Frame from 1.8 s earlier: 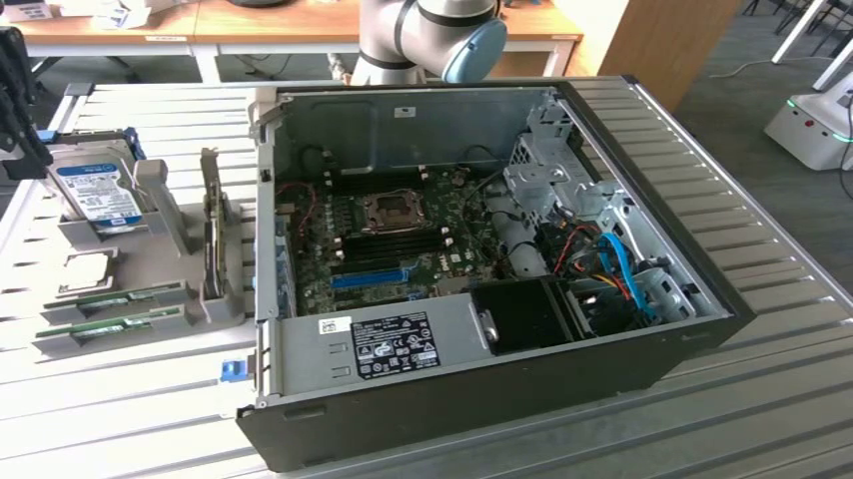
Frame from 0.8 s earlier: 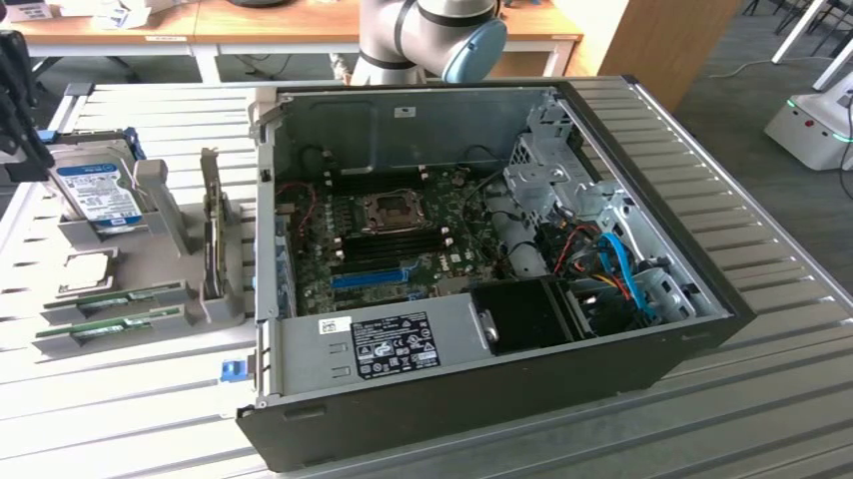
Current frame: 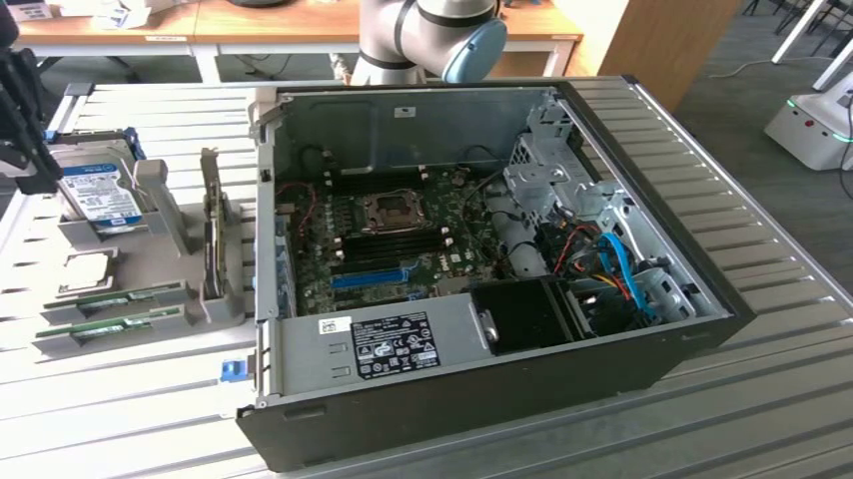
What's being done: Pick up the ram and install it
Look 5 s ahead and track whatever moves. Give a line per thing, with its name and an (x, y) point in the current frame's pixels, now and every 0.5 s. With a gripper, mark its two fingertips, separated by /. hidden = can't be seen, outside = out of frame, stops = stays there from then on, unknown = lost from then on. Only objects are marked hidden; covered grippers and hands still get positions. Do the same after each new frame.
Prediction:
black robot gripper: (39, 193)/(44, 182) (44, 200)/(49, 189) (49, 206)/(54, 196) (53, 212)/(58, 201) (57, 216)/(62, 206) (60, 221)/(65, 210) (63, 225)/(69, 214) (67, 229)/(72, 218) (70, 233)/(75, 222) (73, 237)/(78, 227) (77, 242)/(81, 231)

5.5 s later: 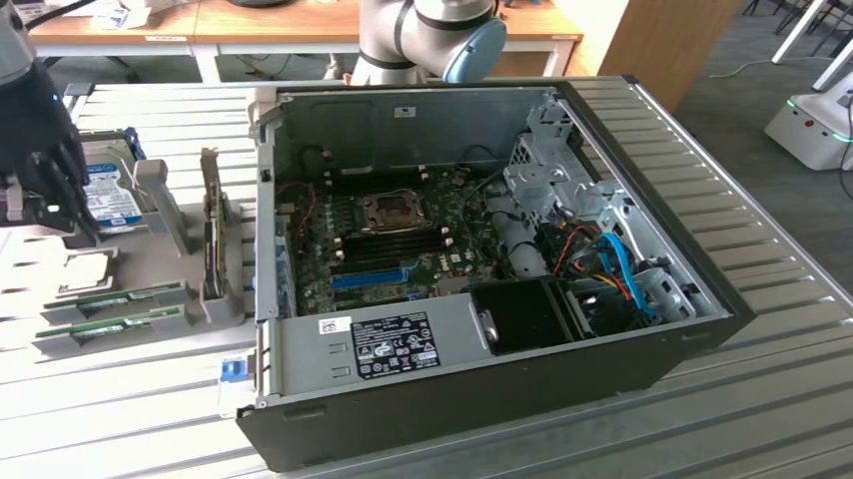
black robot gripper: (80, 246)/(84, 236) (83, 251)/(87, 240) (86, 255)/(90, 245) (88, 258)/(92, 247) (91, 263)/(95, 252) (93, 266)/(97, 255) (95, 270)/(99, 259) (96, 272)/(100, 262) (96, 274)/(100, 263) (95, 280)/(99, 269) (94, 285)/(98, 274)

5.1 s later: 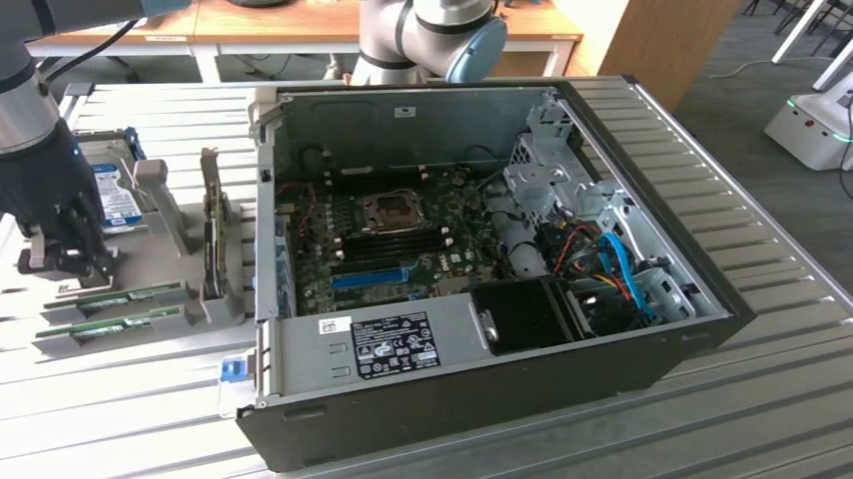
black robot gripper: (93, 286)/(97, 275) (91, 292)/(95, 281) (90, 298)/(94, 287) (88, 305)/(92, 294) (90, 308)/(94, 297) (92, 311)/(96, 300) (95, 314)/(99, 303) (97, 316)/(101, 305) (99, 317)/(103, 306) stops

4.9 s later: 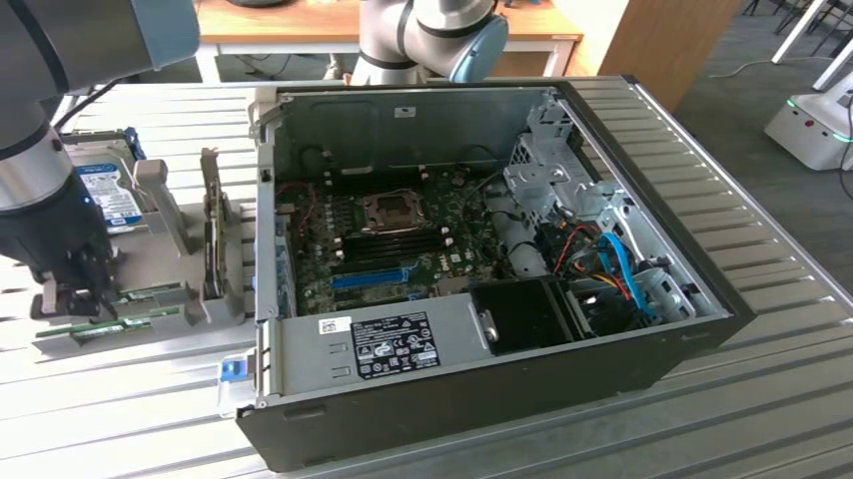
black robot gripper: (103, 319)/(107, 309) (105, 322)/(109, 312) (105, 323)/(109, 313) (106, 323)/(110, 313) (111, 322)/(114, 312) (116, 322)/(118, 311) (120, 321)/(122, 311) (124, 321)/(127, 310) (126, 323)/(128, 312) stops

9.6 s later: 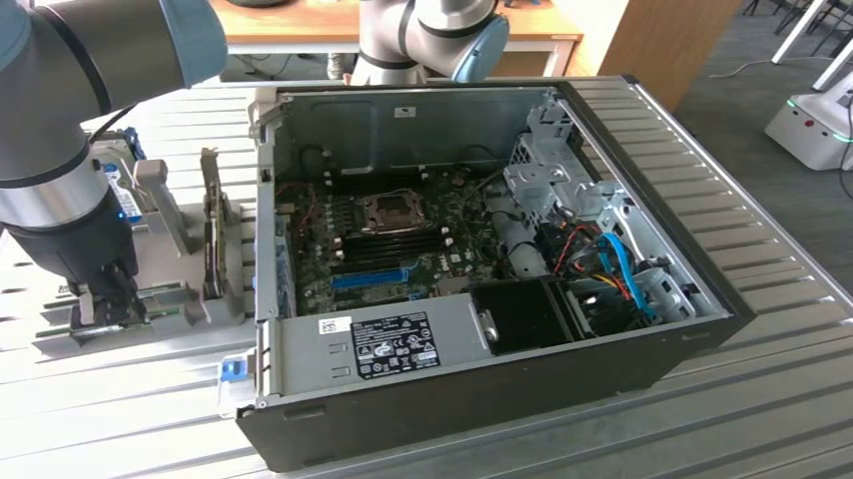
green RAM stick: (111, 326) (110, 326) (110, 325) (110, 325) (109, 325) (109, 323) (106, 319) (102, 313) (98, 306) (93, 299) (89, 294)
black robot gripper: (128, 325)/(129, 321) (128, 324)/(129, 320) (127, 324)/(129, 320) (127, 324)/(128, 320) (127, 323)/(128, 319) (126, 321)/(127, 317) (123, 316)/(125, 312) (120, 310)/(121, 306) (117, 303)/(118, 299) (113, 295)/(115, 291) (110, 290)/(112, 286)

